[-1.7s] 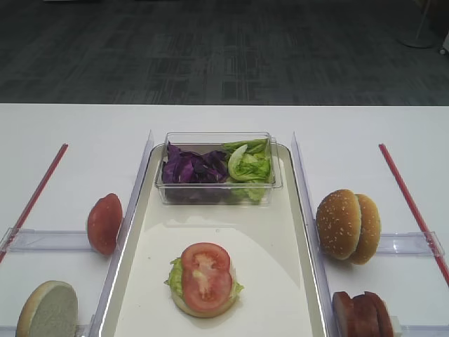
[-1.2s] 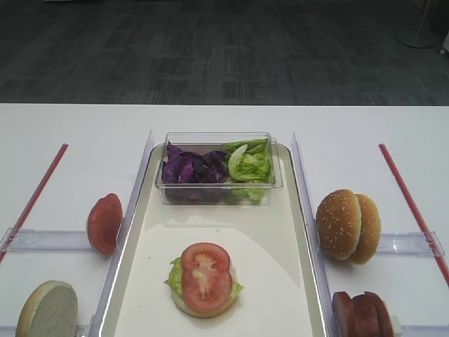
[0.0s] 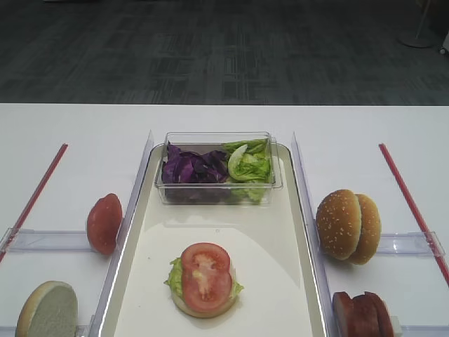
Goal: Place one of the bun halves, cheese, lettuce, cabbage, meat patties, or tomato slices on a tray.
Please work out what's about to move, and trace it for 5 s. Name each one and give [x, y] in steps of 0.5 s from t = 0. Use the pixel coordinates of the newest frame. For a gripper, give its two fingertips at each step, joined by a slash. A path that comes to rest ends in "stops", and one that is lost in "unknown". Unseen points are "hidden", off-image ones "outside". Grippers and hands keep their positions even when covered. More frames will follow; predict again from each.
robot's right gripper: outside outside outside [405, 273]/outside [381, 296]/[430, 293] [364, 308]/[414, 307] [360, 312]/[410, 310] [332, 308]/[379, 297] [328, 313]/[360, 307] [327, 309]/[354, 303] [333, 314]/[352, 310]

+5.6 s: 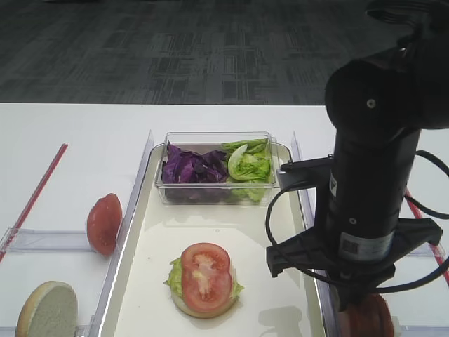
round pink meat slice: [347, 319] [345, 319] [332, 293] [291, 271] [255, 257] [220, 259] [198, 258] [198, 254] [199, 257] stops
robot's right gripper: [339, 303]/[349, 301] [336, 306]/[347, 304] [330, 284]/[341, 282] [287, 264]/[298, 263] [269, 229]/[278, 230] [221, 243]/[228, 244] [199, 254]/[205, 256] [210, 236]/[215, 239] [209, 248]/[214, 251] stops

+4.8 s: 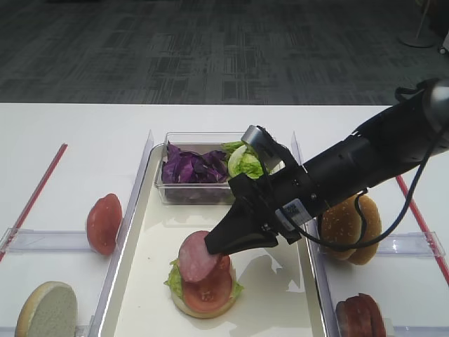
round pink meat slice: [200, 257] [201, 260] [201, 266] [202, 267] [205, 269] stops
robot's right gripper: [210, 247]/[214, 250] [210, 250]/[215, 253] [210, 256]/[215, 259] [203, 251]/[220, 263] [211, 244]/[234, 255] [222, 214]/[248, 225] [241, 182]/[271, 190] [280, 144]/[309, 147] [331, 117]/[362, 114] [373, 107]/[406, 104] [437, 160]/outside

